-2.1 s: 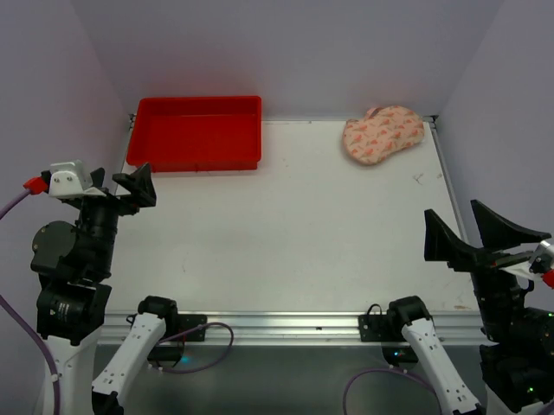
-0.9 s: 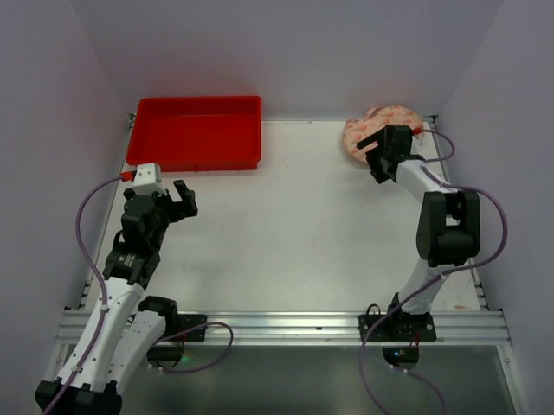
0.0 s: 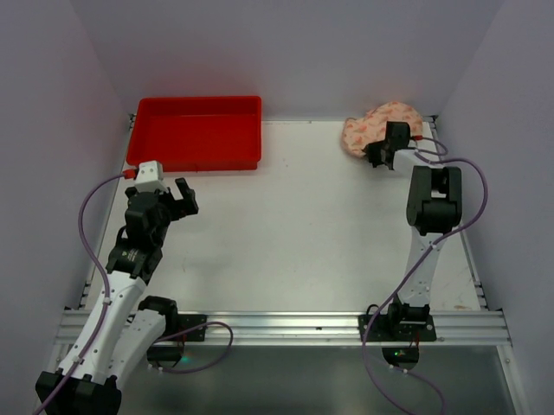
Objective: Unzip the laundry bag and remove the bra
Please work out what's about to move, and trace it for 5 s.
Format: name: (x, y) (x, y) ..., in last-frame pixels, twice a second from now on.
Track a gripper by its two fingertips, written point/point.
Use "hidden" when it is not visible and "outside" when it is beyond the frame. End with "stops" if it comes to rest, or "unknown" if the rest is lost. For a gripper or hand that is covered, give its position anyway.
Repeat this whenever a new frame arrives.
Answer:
peach floral mesh laundry bag: (381, 129) (304, 169) (282, 250) (280, 252) (275, 249) (252, 231) (253, 229) (263, 217) (265, 213) stops
robot's left gripper: (161, 196)/(192, 190) (167, 195)/(198, 192) (181, 195)/(211, 195) (233, 220)/(255, 217) (260, 216)/(283, 212) (245, 188)/(271, 185) (228, 239)/(254, 233) (232, 204)/(259, 206) (224, 220)/(249, 212) (252, 242)/(271, 233) (268, 248)/(282, 240)
robot's right gripper: (364, 153)/(364, 153) (318, 194)/(319, 195) (317, 226)/(340, 231) (314, 235)/(337, 240) (295, 259)/(317, 259) (288, 241)/(311, 238) (279, 205)/(301, 205) (284, 246)/(301, 245) (290, 236)/(311, 235) (292, 239)/(314, 238) (293, 241)/(315, 239)

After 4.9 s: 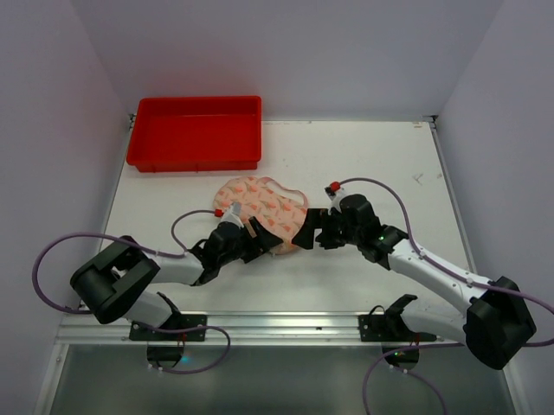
peach floral mesh laundry bag: (262, 213) (268, 209) (272, 206) (271, 204) (269, 204) (269, 203) (273, 206) (288, 217) (281, 213) stops
robot's left gripper: (267, 248)/(281, 239) (280, 236)/(280, 236) (290, 219)/(290, 219) (290, 217)/(290, 216) (289, 217)/(289, 217) (289, 216)/(289, 216) (288, 216)/(289, 216) (279, 243)/(279, 243) (240, 242)/(264, 236) (247, 253)/(258, 243) (253, 238)/(253, 238)
robot's right gripper: (293, 240)/(315, 238) (293, 243)/(314, 240) (291, 240)/(300, 238) (290, 234)/(298, 232) (287, 230)/(295, 227) (290, 226)/(291, 226) (303, 227)/(303, 227) (318, 251)/(318, 251) (273, 256)/(274, 256) (265, 259)/(265, 259) (288, 254)/(288, 254)

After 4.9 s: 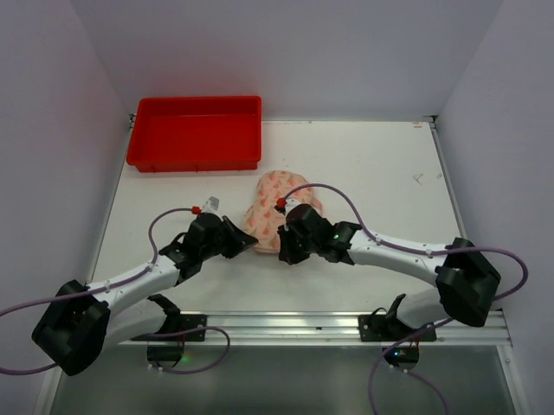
peach floral mesh laundry bag: (280, 211) (287, 225) (291, 234) (290, 233) (281, 224) (281, 225) (271, 244) (277, 251) (283, 242) (295, 233) (296, 232)
robot's left gripper: (255, 240)/(255, 239) (250, 232)/(256, 231) (232, 238)/(252, 227) (250, 249)/(261, 242) (240, 231)/(240, 231) (232, 220)/(251, 215) (227, 238)/(248, 226) (218, 238)/(241, 225) (246, 224)/(267, 215) (240, 202)/(262, 194) (267, 257)/(288, 250)
robot's right gripper: (281, 256)/(281, 256) (297, 255)/(297, 255) (264, 255)/(264, 255) (265, 254)/(265, 254) (307, 248)/(308, 248) (314, 253)/(314, 253) (259, 252)/(259, 252) (273, 253)/(277, 252) (303, 254)/(309, 253) (289, 239)/(311, 235) (297, 247)/(322, 244)

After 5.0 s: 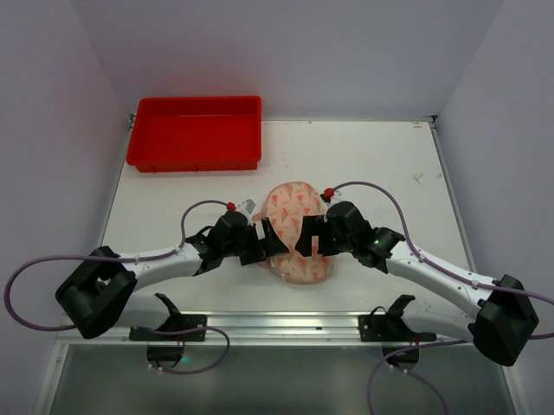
peach floral mesh laundry bag: (296, 233) (296, 226) (289, 209) (282, 207) (277, 206) (277, 206) (278, 207) (280, 210) (275, 210) stops
robot's left gripper: (267, 257)/(288, 250) (287, 247)/(289, 247) (290, 230)/(291, 229) (286, 225)/(287, 224) (283, 227)/(284, 226) (283, 226)/(283, 225) (277, 224)/(277, 223) (270, 225)/(279, 225) (230, 229)/(254, 219) (241, 255)/(259, 242) (255, 243)/(255, 243)
robot's right gripper: (297, 247)/(321, 243) (299, 247)/(323, 244) (300, 252)/(313, 250) (289, 256)/(304, 254) (283, 247)/(292, 247) (287, 247)/(289, 247) (301, 241)/(301, 241) (309, 251)/(309, 251) (270, 259)/(270, 259) (264, 260)/(265, 260) (290, 257)/(290, 257)

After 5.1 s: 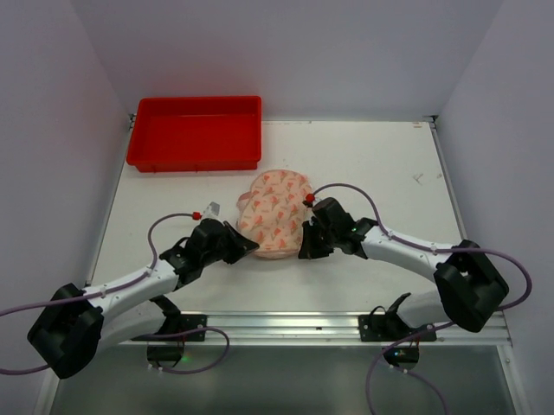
peach floral mesh laundry bag: (274, 214) (277, 220) (277, 220) (277, 220) (277, 220) (287, 220) (301, 225) (306, 227) stops
robot's left gripper: (255, 244)/(255, 244) (242, 262)/(264, 250) (236, 211)/(257, 205) (250, 210)/(262, 208) (259, 205)/(259, 205) (327, 189)/(336, 190) (303, 198)/(330, 199) (255, 211)/(279, 206) (256, 218)/(279, 213) (263, 212)/(283, 207) (273, 211)/(275, 210)
robot's right gripper: (300, 256)/(301, 256) (305, 253)/(327, 249) (313, 227)/(341, 222) (320, 229)/(349, 225) (321, 227)/(349, 224) (345, 219)/(374, 220) (368, 217)/(396, 221) (332, 223)/(360, 221) (328, 225)/(355, 222) stops

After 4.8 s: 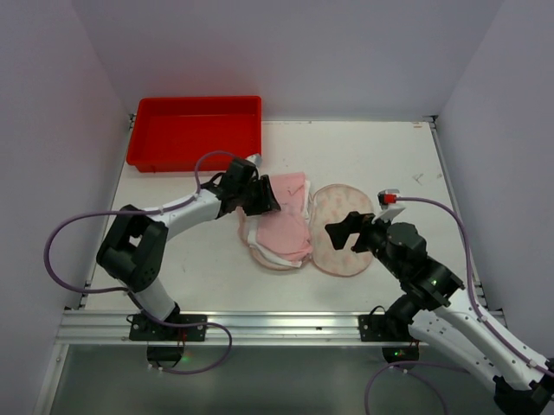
pink and white bra: (280, 220) (281, 206) (282, 211) (281, 226) (280, 227) (280, 227) (280, 227) (281, 228) stops
robot's left gripper: (268, 211)/(280, 208) (276, 204)/(276, 204) (290, 174)/(290, 174) (277, 219)/(281, 217) (263, 213)/(284, 208) (266, 217)/(286, 213) (277, 213)/(277, 213) (289, 202)/(290, 202) (275, 221)/(288, 218) (284, 214)/(304, 210) (267, 221)/(290, 215)
robot's right gripper: (326, 226)/(353, 222) (328, 226)/(355, 222) (334, 224)/(361, 221) (331, 226)/(358, 222) (331, 226)/(358, 222) (326, 228)/(352, 224) (325, 228)/(352, 224) (323, 229)/(350, 225) (301, 242)/(326, 239) (300, 242)/(325, 239) (275, 256)/(300, 246)

